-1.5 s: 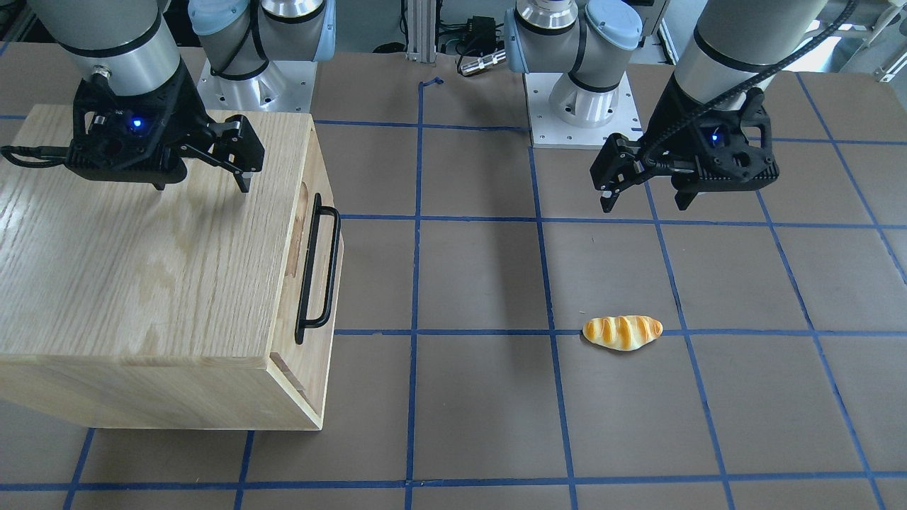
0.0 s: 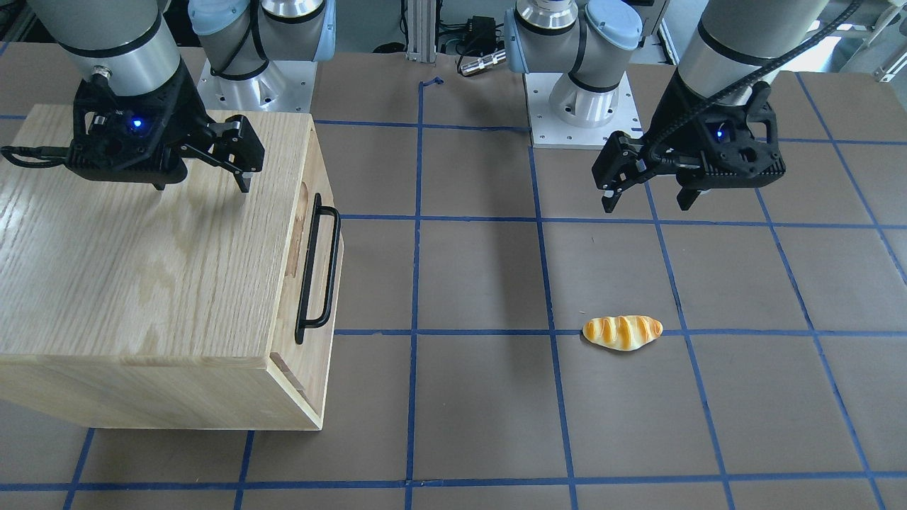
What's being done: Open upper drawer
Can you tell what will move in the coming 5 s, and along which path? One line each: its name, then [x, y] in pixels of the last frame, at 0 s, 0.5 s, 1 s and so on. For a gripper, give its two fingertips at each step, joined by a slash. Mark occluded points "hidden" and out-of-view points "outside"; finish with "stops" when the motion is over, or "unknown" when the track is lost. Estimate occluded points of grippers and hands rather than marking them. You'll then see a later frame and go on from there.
robot's left gripper: [678, 203]/[609, 206] [678, 200]/[609, 203] [667, 214]/[598, 216] [571, 216]/[504, 220] [475, 223]/[409, 223] [425, 240]/[360, 240] [403, 253]/[338, 254] [398, 253]/[333, 254] [388, 253]/[324, 254] [383, 259]/[320, 260] [392, 263]/[329, 266]

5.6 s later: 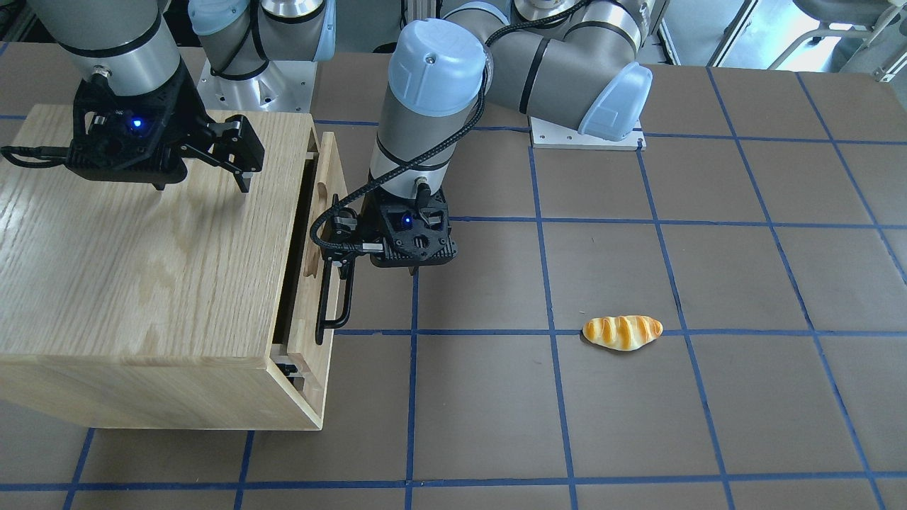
wooden upper drawer with black handle: [194, 251] [208, 251] [222, 251] [234, 251] [253, 251] [273, 252] [289, 252] [296, 252] stops
robot's left gripper: [410, 267]/[346, 271] [415, 263]/[352, 268] [433, 270]/[370, 277] [450, 275]/[387, 283] [461, 278]/[398, 285] [483, 282]/[420, 289] [496, 281]/[434, 288] [506, 280]/[443, 287] [521, 257]/[456, 264] [619, 254]/[552, 264] [700, 247]/[633, 258]

